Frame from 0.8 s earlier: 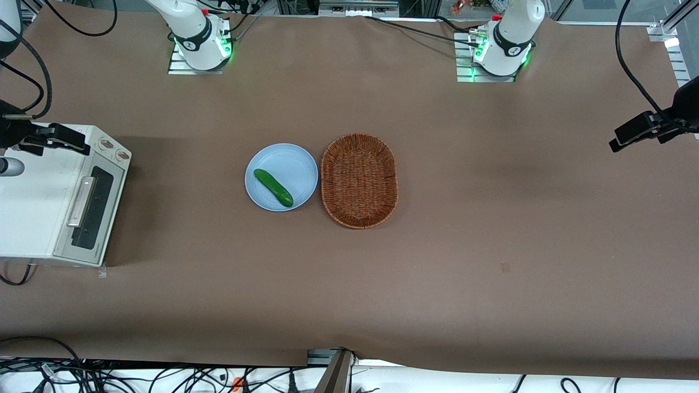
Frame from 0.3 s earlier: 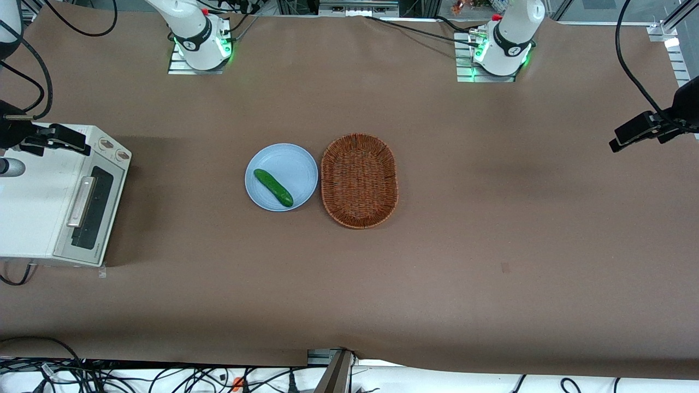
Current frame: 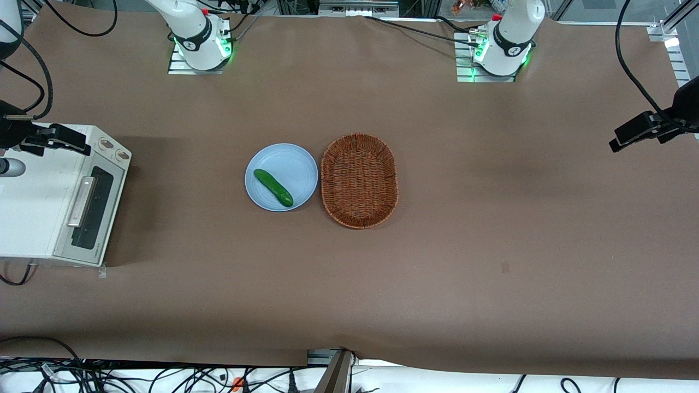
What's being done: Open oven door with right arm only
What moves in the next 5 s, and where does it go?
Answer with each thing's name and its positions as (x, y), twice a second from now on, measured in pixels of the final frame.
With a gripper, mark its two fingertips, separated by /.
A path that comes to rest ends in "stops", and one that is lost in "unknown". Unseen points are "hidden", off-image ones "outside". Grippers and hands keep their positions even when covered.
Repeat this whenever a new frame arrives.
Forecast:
gripper: (45, 152)/(87, 152) (45, 152)/(88, 152) (48, 152)/(90, 151) (50, 153)/(94, 152) (101, 162)/(119, 161) (112, 177)/(112, 177) (97, 184)/(97, 184) (76, 188)/(76, 188) (79, 193)/(80, 193) (80, 194)/(81, 194) (95, 197)/(96, 196)

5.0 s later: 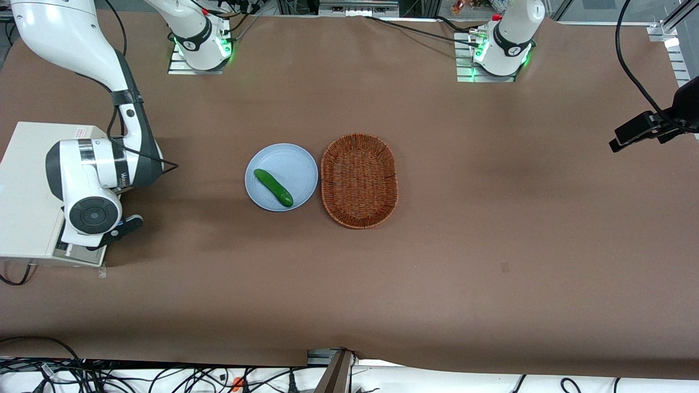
oven door with window: (97, 207) (108, 208) (122, 211) (132, 214) (137, 218) stops
gripper: (94, 196)/(94, 196) (116, 201)/(116, 201) (149, 210)/(149, 210) (165, 216)/(165, 216) (169, 215)/(169, 215) (184, 212)/(185, 212) (173, 214)/(177, 214) (115, 200)/(143, 198) (64, 167)/(104, 166) (38, 147)/(80, 147) (22, 133)/(65, 133)

